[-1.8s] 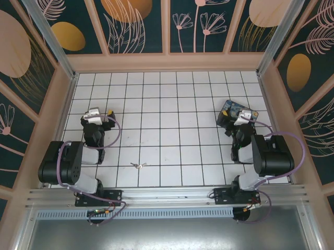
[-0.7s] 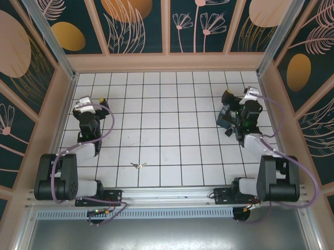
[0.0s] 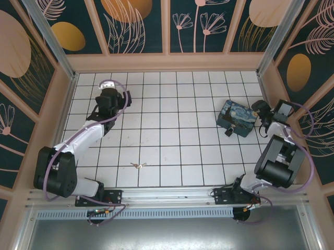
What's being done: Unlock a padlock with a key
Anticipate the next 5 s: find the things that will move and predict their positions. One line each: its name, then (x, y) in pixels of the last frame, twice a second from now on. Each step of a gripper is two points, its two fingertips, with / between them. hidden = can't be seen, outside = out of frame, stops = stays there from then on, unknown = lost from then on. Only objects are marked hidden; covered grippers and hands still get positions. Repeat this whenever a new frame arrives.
blue Starry Night tin box: (237, 119) (225, 118) (205, 121) (190, 124) (179, 123) (175, 122) stops
small black padlock: (229, 132) (221, 132) (205, 136) (193, 139) (180, 138) hidden hidden (174, 137) stops
robot's left gripper: (105, 96)/(124, 92) (129, 92)/(148, 94) (147, 100)/(164, 97) (165, 123)/(178, 118) (159, 118)/(171, 111) (129, 117)/(145, 110) (102, 124)/(116, 113) (101, 138)/(113, 125) (101, 143)/(113, 130) (99, 140)/(112, 127) (98, 139)/(111, 127)
robot's right gripper: (256, 105)/(268, 118) (244, 101)/(255, 112) (203, 107)/(215, 113) (199, 120)/(211, 125) (179, 124)/(192, 128) (182, 118)/(194, 120) (141, 153)/(147, 150) (131, 161)/(137, 157) (133, 162)/(138, 158) (133, 164)/(138, 160) (132, 168)/(136, 164)

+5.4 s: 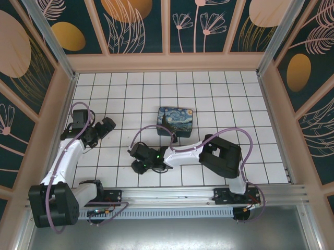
robot's left gripper: (98, 138)/(111, 125) (104, 145)/(116, 132) (119, 141)/(129, 131) (143, 134)/(147, 131) (153, 130)/(156, 128) (153, 130)/(156, 128) (154, 130)/(155, 129) (154, 130)/(155, 129) (154, 129)/(155, 129) (155, 129)/(155, 129) (156, 126)/(156, 125)
robot's right gripper: (133, 167)/(136, 164) (133, 165)/(133, 165) (141, 159)/(141, 159) (155, 135)/(155, 135) (157, 134)/(157, 134) (155, 134)/(155, 134) (154, 135)/(154, 135) (155, 134)/(155, 134) (156, 134)/(156, 134) (156, 133)/(156, 133) (159, 133)/(161, 134)

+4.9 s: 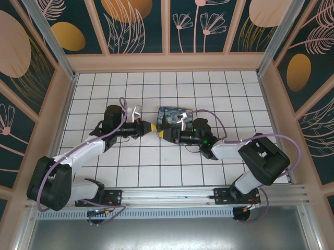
silver keys on a ring: (159, 135) (159, 133) (159, 130) (163, 130) (168, 130) (175, 131) (191, 135) (201, 138) (200, 140) stops
robot's left gripper: (155, 127)/(155, 127) (156, 123)/(156, 123) (156, 122)/(156, 122) (157, 121)/(157, 120) (157, 120)/(157, 120) (156, 130)/(164, 127) (164, 145)/(175, 145) (169, 138)/(179, 137) (169, 137)/(179, 137) (168, 137)/(178, 137) (166, 137)/(175, 137)
robot's right gripper: (159, 134)/(161, 134) (157, 132)/(158, 132) (160, 128)/(162, 128) (160, 126)/(160, 126) (161, 127)/(161, 127) (179, 131)/(179, 131) (203, 133)/(203, 133) (201, 137)/(201, 137) (200, 138)/(200, 138) stops

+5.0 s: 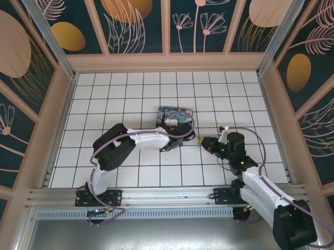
blue Starry Night tin box: (175, 122) (174, 121) (173, 121) (176, 117) (175, 117) (173, 119) (170, 119) stops
small black padlock: hidden hidden hidden hidden (178, 129) (177, 127) (175, 126) stops
silver keys on a ring: (199, 141) (198, 141) (198, 142) (193, 146) (187, 144) (185, 137) (183, 134) (182, 134) stops
robot's left gripper: (165, 137)/(175, 137) (165, 136)/(174, 136) (168, 136)/(173, 136) (173, 134)/(179, 133) (175, 129)/(180, 127) (172, 128)/(177, 124) stops
robot's right gripper: (200, 139)/(200, 139) (199, 139)/(199, 139) (199, 141)/(199, 141) (194, 147)/(194, 147) (188, 142)/(188, 142) (188, 136)/(188, 136) (183, 132)/(183, 132) stops

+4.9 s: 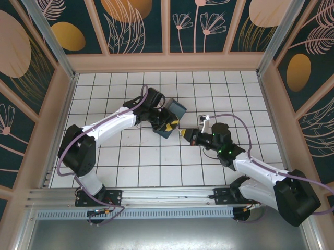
blue Starry Night tin box: (169, 118) (168, 118) (167, 118) (167, 118) (167, 118) (165, 117) (164, 116) (164, 114) stops
small black padlock: (173, 125) (172, 124) (171, 124) (171, 124) (170, 124) (169, 123) (168, 122) (168, 121) stops
silver keys on a ring: (180, 133) (180, 132) (178, 132) (177, 132) (177, 131) (176, 130) (174, 129) (174, 127) stops
robot's left gripper: (173, 126)/(176, 122) (172, 126)/(176, 122) (172, 125)/(175, 121) (171, 125)/(174, 121) (171, 125)/(174, 121) (170, 125)/(173, 121) (169, 124)/(172, 120) (168, 122)/(171, 118) (165, 120)/(168, 117) stops
robot's right gripper: (181, 131)/(181, 131) (181, 130)/(181, 130) (179, 130)/(179, 130) (178, 130)/(178, 130) (178, 130)/(178, 130) (176, 129)/(176, 129) (175, 128)/(175, 128) (174, 125)/(174, 125) (170, 124)/(170, 124) stops

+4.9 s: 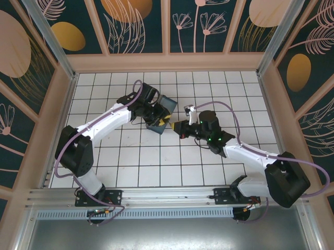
blue Starry Night tin box: (162, 115) (162, 113) (162, 114) (162, 116) (158, 110) (156, 106) (150, 113) (149, 113) (151, 112) (149, 113) (148, 115)
small black padlock: (165, 120) (165, 118) (165, 118) (166, 121) (163, 116) (159, 114) (153, 121) (154, 122) (155, 121) (153, 123) hidden
silver keys on a ring: (172, 126) (172, 124) (173, 126) (178, 144) stops
robot's left gripper: (165, 121)/(168, 117) (166, 119)/(169, 116) (166, 119)/(169, 115) (167, 121)/(170, 117) (163, 116)/(166, 112) (156, 114)/(160, 111) (151, 120)/(156, 118) (152, 121)/(157, 119) (153, 120)/(158, 118) (149, 124)/(154, 123) (147, 134)/(153, 133)
robot's right gripper: (171, 123)/(171, 123) (172, 121)/(172, 121) (171, 119)/(171, 119) (170, 118)/(170, 118) (186, 121)/(187, 121) (187, 120)/(188, 120) (181, 129)/(185, 131) (180, 145)/(184, 147) stops

